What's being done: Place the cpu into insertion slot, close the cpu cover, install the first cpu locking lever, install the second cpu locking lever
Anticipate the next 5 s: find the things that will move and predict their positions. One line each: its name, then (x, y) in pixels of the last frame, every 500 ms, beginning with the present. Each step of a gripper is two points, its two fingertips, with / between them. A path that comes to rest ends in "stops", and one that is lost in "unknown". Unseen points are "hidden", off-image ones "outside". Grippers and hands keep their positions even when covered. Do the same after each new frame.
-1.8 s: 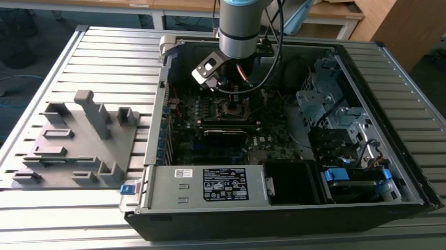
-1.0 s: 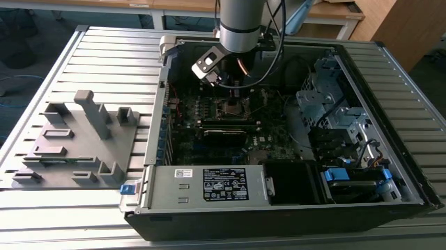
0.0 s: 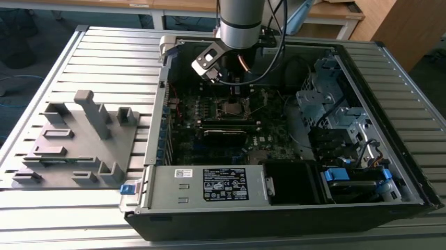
gripper: (233, 102)/(233, 102) (234, 101)/(234, 101) (234, 101)/(234, 101) (234, 101)/(234, 101) (234, 101)/(234, 101) (234, 101)/(234, 101) (234, 100)/(234, 100) (234, 100)/(234, 99) (234, 99)/(234, 99) (234, 96)/(234, 96) (235, 93)/(235, 93)

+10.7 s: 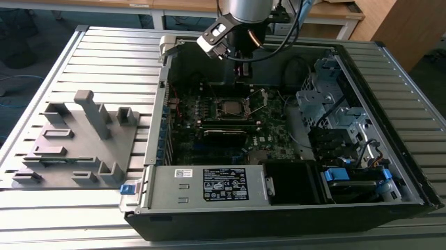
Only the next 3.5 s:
gripper: (239, 88)/(239, 88) (239, 88)/(239, 88) (240, 88)/(240, 88) (241, 88)/(241, 88) (243, 88)/(243, 88) (246, 88)/(246, 88) (249, 88)/(249, 88) (252, 88)/(252, 88)

